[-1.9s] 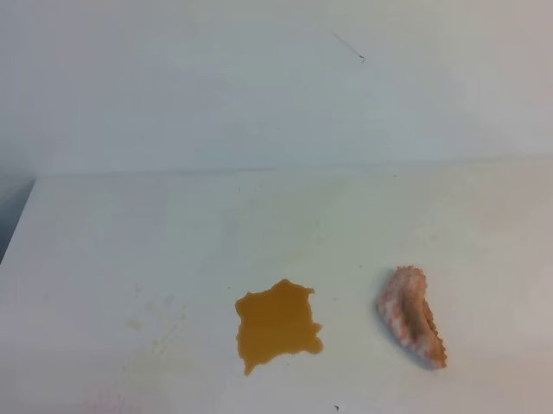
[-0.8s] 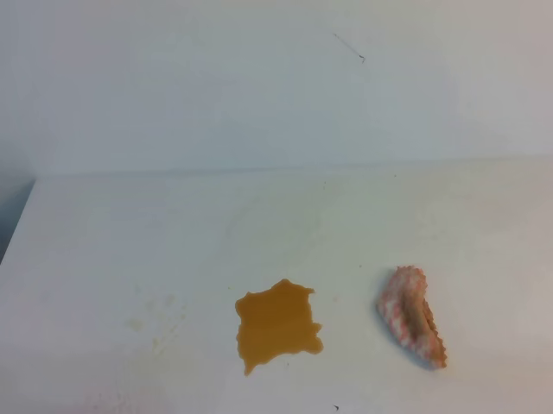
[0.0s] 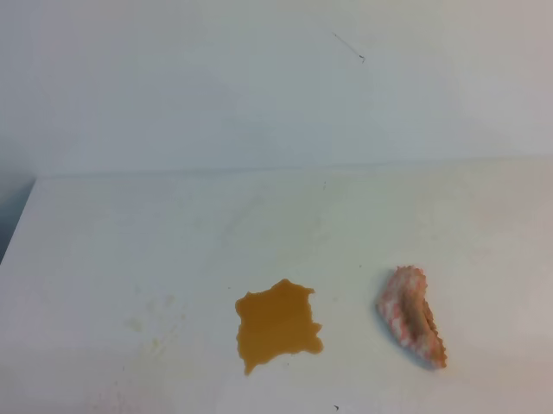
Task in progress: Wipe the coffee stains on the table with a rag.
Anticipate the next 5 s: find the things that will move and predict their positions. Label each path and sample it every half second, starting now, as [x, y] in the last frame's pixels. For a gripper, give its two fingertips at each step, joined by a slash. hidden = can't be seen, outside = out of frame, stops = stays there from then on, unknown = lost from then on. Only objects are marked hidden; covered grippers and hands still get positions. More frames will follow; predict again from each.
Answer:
pink checkered rag: [411, 317] [411, 317] [411, 317] [411, 317] [411, 317] [411, 317] [411, 317] [411, 316] [409, 310] [351, 300] [293, 289]
robot's right gripper: outside outside outside outside outside outside [404, 260]/[420, 254] [378, 289]/[428, 267] [394, 307]/[420, 295] [289, 284]/[296, 279] [246, 304]/[253, 299]

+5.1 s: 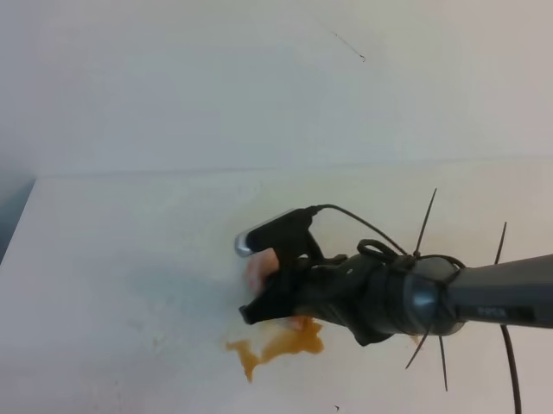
pink checkered rag: [277, 286] [280, 327] [256, 346] [265, 327] [306, 292] [250, 318] [335, 274] [334, 321] [257, 354] [257, 307] [321, 304]
robot's right gripper: [273, 290]/[280, 286] [323, 311]/[331, 307] [225, 367]/[233, 361] [326, 307]/[333, 304] [344, 287]/[351, 284] [245, 319]/[252, 315] [335, 270]/[342, 268] [370, 321]/[378, 318] [230, 375]/[237, 370] [252, 293]/[259, 289] [298, 291]/[327, 284]

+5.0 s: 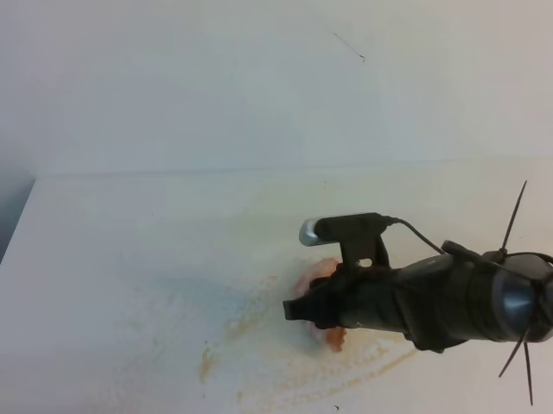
robot's right gripper: [298, 291]/[327, 284] [324, 164]/[347, 156] [399, 125]/[401, 125] [414, 107]/[414, 106] outside outside outside outside outside stops

